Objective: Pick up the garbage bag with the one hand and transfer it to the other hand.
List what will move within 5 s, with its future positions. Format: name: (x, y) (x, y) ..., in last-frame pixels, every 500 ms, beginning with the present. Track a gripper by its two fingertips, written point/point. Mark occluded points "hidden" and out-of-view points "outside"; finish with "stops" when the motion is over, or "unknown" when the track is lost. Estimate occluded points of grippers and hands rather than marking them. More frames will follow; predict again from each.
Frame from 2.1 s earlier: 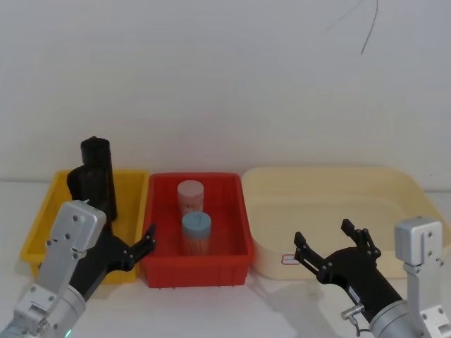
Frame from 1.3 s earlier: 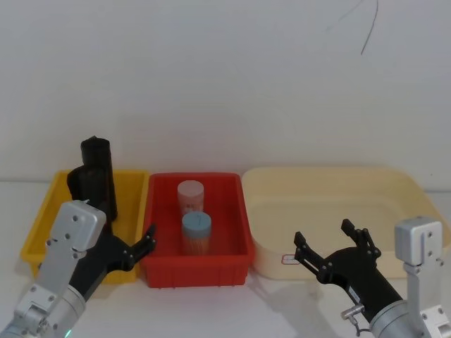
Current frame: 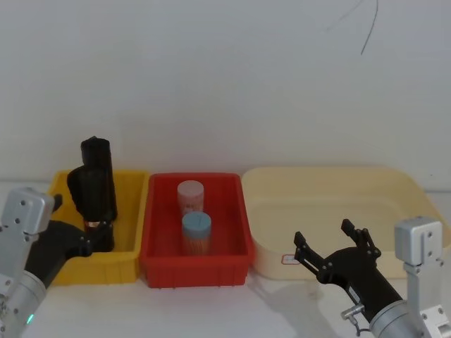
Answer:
black garbage bag roll: (92, 208) (92, 208) (92, 208) (92, 208) (93, 208) (97, 201) (99, 169) (115, 142) (159, 156) (208, 189) (234, 202)
robot's left gripper: (61, 196)/(109, 212) (54, 193)/(101, 207) (64, 190)/(109, 203) (70, 178)/(115, 191) (75, 174)/(109, 183) (86, 175)/(108, 181) (84, 141)/(109, 148) (99, 107)/(124, 116) (146, 121)/(168, 132) (201, 152)/(219, 165) (234, 167)/(250, 182)

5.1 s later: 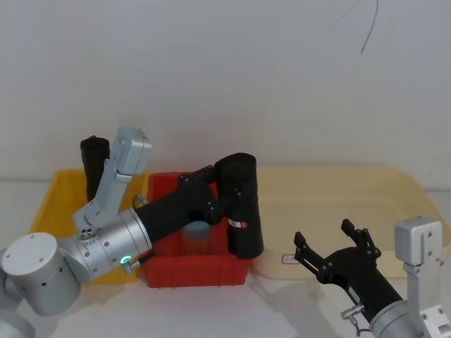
black garbage bag roll: (240, 204) (241, 201) (241, 200) (241, 200) (241, 200) (240, 200) (240, 200) (238, 200) (242, 196) (247, 191) (286, 177)
robot's left gripper: (235, 167)/(251, 181) (237, 163)/(253, 178) (237, 162)/(253, 177) (238, 162)/(253, 176) (238, 162)/(253, 176) (238, 161)/(253, 176) (238, 162)/(253, 176) (237, 162)/(253, 176) (238, 161)/(253, 176) (233, 157)/(258, 181) (230, 156)/(260, 184)
robot's right gripper: (297, 237)/(342, 224) (294, 238)/(339, 224) (272, 241)/(314, 218) (251, 231)/(291, 204) (233, 226)/(271, 197) (219, 225)/(255, 195) (214, 220)/(249, 192) (212, 218)/(242, 194) (216, 208)/(235, 194) (224, 199)/(243, 185) (263, 183)/(282, 171)

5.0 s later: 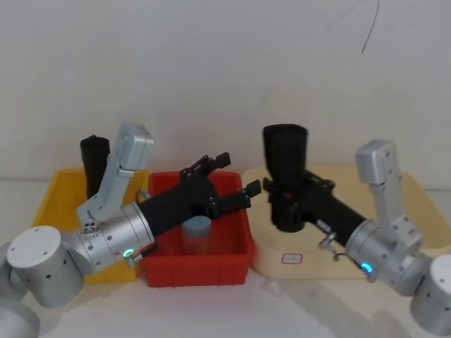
black garbage bag roll: (286, 177) (320, 197) (354, 217) (381, 233) hidden hidden hidden hidden (381, 233) stops
robot's left gripper: (230, 156)/(260, 184) (230, 156)/(260, 184) (230, 156)/(260, 184) (209, 152)/(240, 178) (151, 147)/(187, 169) (99, 148)/(138, 168) (81, 148)/(122, 169) (76, 148)/(118, 169) stops
robot's right gripper: (263, 183)/(282, 171) (321, 168)/(345, 156) (338, 167)/(377, 148) (308, 165)/(344, 140) (253, 184)/(284, 155) (210, 206)/(235, 174) (189, 217)/(212, 185) (184, 225)/(204, 194) (187, 232)/(206, 202) (191, 237)/(209, 207) (189, 237)/(203, 211)

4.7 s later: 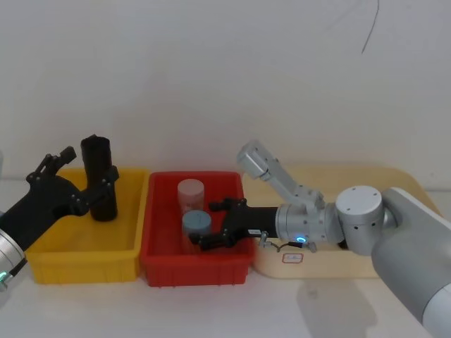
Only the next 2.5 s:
toothpick jar with blue lid: (197, 233) (198, 223) (199, 212) (225, 205) (268, 201) (302, 197)
robot's right gripper: (190, 239)/(208, 208) (188, 234)/(200, 213) (188, 221)/(201, 200) (213, 173)/(229, 153) (268, 160)/(287, 142) (295, 199)/(319, 179)

